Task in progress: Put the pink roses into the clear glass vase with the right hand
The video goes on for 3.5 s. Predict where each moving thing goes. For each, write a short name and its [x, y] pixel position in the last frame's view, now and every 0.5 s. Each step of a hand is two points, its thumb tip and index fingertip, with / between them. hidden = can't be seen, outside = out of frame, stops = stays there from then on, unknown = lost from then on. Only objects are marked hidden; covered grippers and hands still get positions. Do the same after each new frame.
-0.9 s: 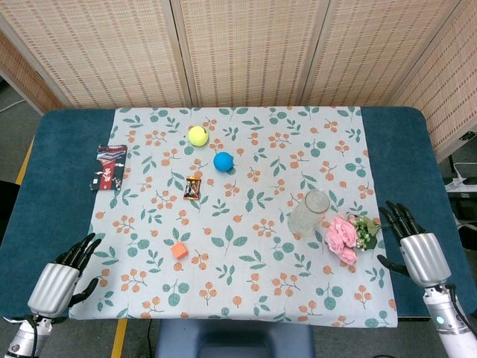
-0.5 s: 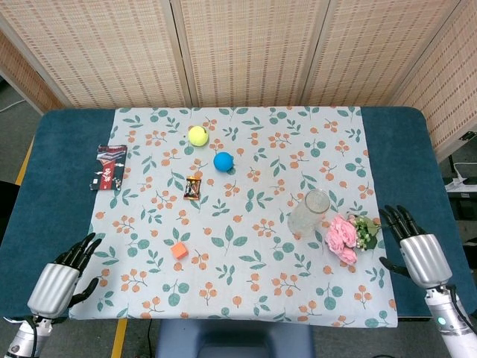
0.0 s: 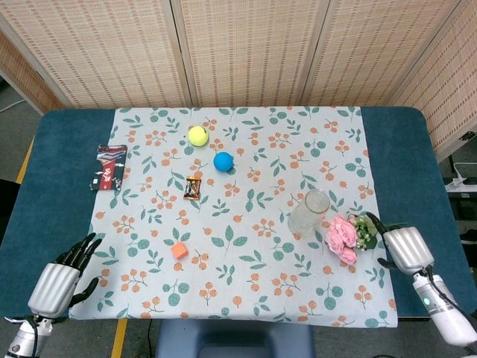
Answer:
pink rose bouquet: [353, 236] [353, 236] [355, 255] [359, 266] [358, 248] [344, 212] [338, 207] [323, 197]
right robot hand: [378, 260]/[367, 213] [368, 251]/[356, 210] [365, 255]/[356, 232] [362, 254]/[355, 243] [353, 236]/[346, 225] [337, 208]/[330, 195] [333, 210]/[327, 193] [323, 227]/[328, 200]

